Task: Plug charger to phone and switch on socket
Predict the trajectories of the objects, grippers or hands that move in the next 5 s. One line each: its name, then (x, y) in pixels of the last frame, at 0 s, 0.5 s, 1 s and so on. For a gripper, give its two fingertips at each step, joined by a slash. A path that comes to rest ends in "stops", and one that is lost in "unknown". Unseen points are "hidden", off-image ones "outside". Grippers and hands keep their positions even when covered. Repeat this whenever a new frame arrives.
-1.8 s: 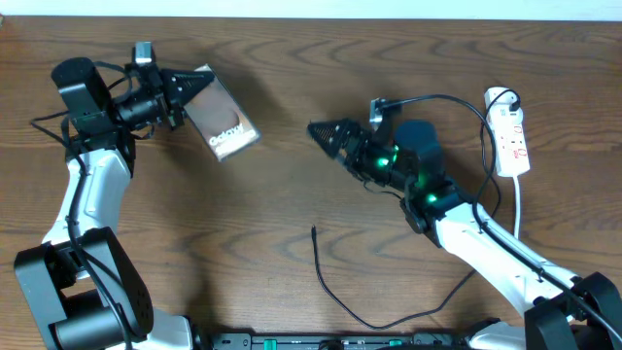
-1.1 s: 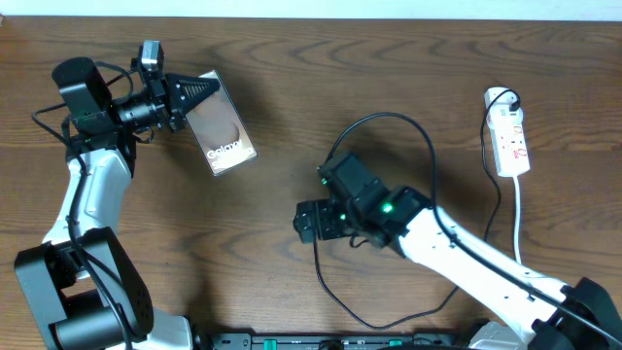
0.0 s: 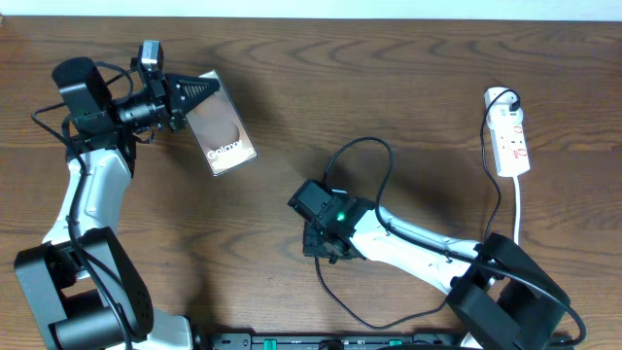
Galaxy smartphone: (217, 122) (217, 122) (217, 122) (217, 122) (217, 122) (204, 119) (186, 110) (193, 102) (203, 97) (206, 97) (213, 100)
black charger cable: (455, 290) (455, 290) (455, 290) (455, 290) (449, 282) (434, 268) (416, 256) (406, 244) (400, 238) stops
robot's left gripper: (218, 86)/(218, 85) (218, 86)/(218, 85) (218, 86)/(218, 85) (218, 86)/(218, 85) (218, 86)/(218, 85) (199, 82)/(199, 81) (179, 69)/(179, 68) (182, 62)/(182, 61) (196, 56)/(196, 55) (200, 58)/(199, 57) (210, 60)/(209, 59)
robot's right gripper: (310, 244)/(330, 246) (314, 245)/(327, 247) (311, 235)/(326, 237) (316, 235)/(323, 237) (306, 236)/(306, 236) (259, 224)/(259, 224) (245, 213)/(245, 213) (240, 189)/(240, 189) (240, 177)/(240, 177) (242, 169)/(242, 169) (242, 169)/(242, 169)

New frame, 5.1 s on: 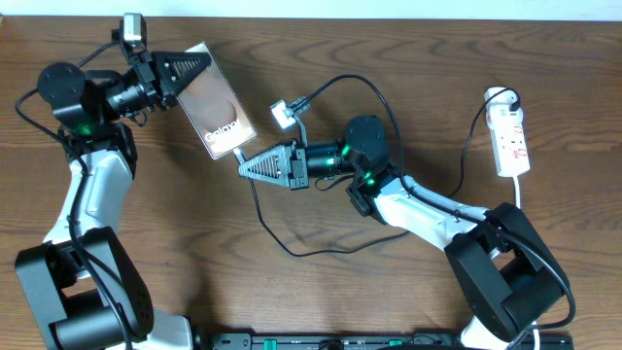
Galaxy smartphone: (214, 100) (216, 101) (218, 103) (225, 107) (223, 112) (199, 114) (215, 134) (228, 157) (228, 191) (224, 206) (224, 213)
black charger cable: (399, 236) (399, 236) (399, 236) (400, 236) (398, 234) (389, 231) (400, 240) (412, 251) (426, 265) stops
robot's left gripper: (210, 60)/(209, 59) (210, 60)/(210, 59) (215, 63)/(215, 62) (229, 65)/(229, 65) (234, 73)/(234, 73) (185, 69)/(185, 68) (186, 73)/(186, 73) (229, 127)/(229, 126) (218, 167)/(219, 166) (216, 183)/(217, 182) (214, 194)/(215, 192)
robot's right gripper: (242, 169)/(242, 169) (243, 168)/(243, 168) (243, 169)/(243, 169) (244, 173)/(244, 173) (244, 164)/(247, 158) (245, 168)/(256, 166) (308, 170)/(340, 180) (350, 153)/(393, 159) stops

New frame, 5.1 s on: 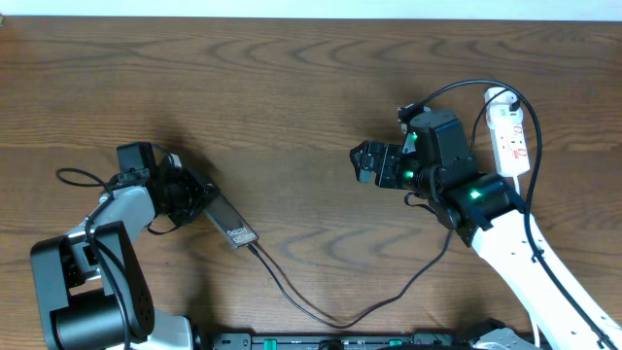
Galaxy smartphone: (224, 214) (224, 217) (226, 219) (233, 217) (240, 214) stops
robot's left gripper: (214, 194)/(216, 193) (214, 197)/(217, 193) (211, 202)/(222, 188) (211, 204)/(223, 188) (210, 208)/(222, 191) (197, 202)/(222, 175) (190, 155)/(234, 152) (197, 153)/(243, 155) stops
robot's right gripper: (353, 153)/(395, 158) (353, 153)/(395, 158) (353, 153)/(395, 158) (353, 153)/(395, 158) (353, 153)/(395, 158) (354, 154)/(398, 160) (356, 154)/(400, 160) (358, 166)/(402, 169) (507, 109)/(558, 126) (514, 112)/(551, 127) (510, 109)/(546, 118)

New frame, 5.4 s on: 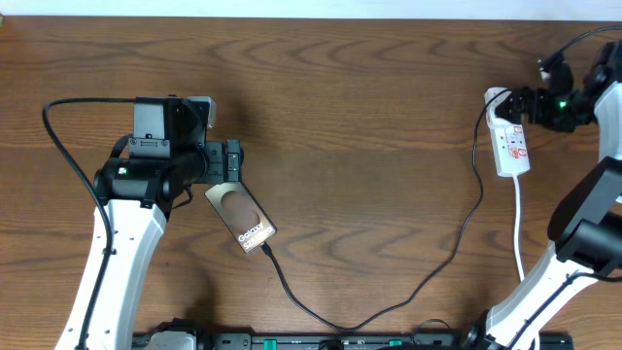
robot's right gripper: (497, 111)/(533, 117) (488, 120)/(522, 126) (485, 119)/(519, 125) (483, 120)/(516, 125) (482, 121)/(516, 126) (481, 121)/(515, 126) (481, 122)/(514, 127) (481, 123)/(515, 129) (493, 132)/(527, 145) (540, 92)/(586, 110) (581, 74)/outside

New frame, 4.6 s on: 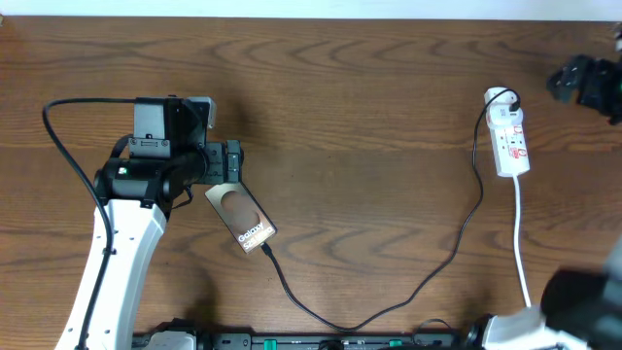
robot's left gripper: (196, 153)/(242, 155) (196, 153)/(242, 155) (196, 153)/(242, 155) (196, 153)/(242, 155) (196, 160)/(242, 162) (177, 145)/(229, 152) (169, 162)/(223, 172) (178, 192)/(227, 202) stops
robot's right gripper: (551, 79)/(602, 96) (584, 77)/outside (587, 84)/outside (572, 106)/outside (569, 111)/outside stops

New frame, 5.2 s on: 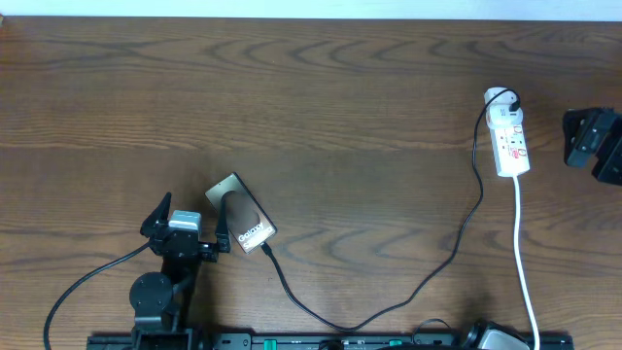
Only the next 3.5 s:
robot's right gripper: (569, 117)/outside (531, 120)/(594, 130) (472, 169)/(527, 168) (451, 197)/(503, 195) stops

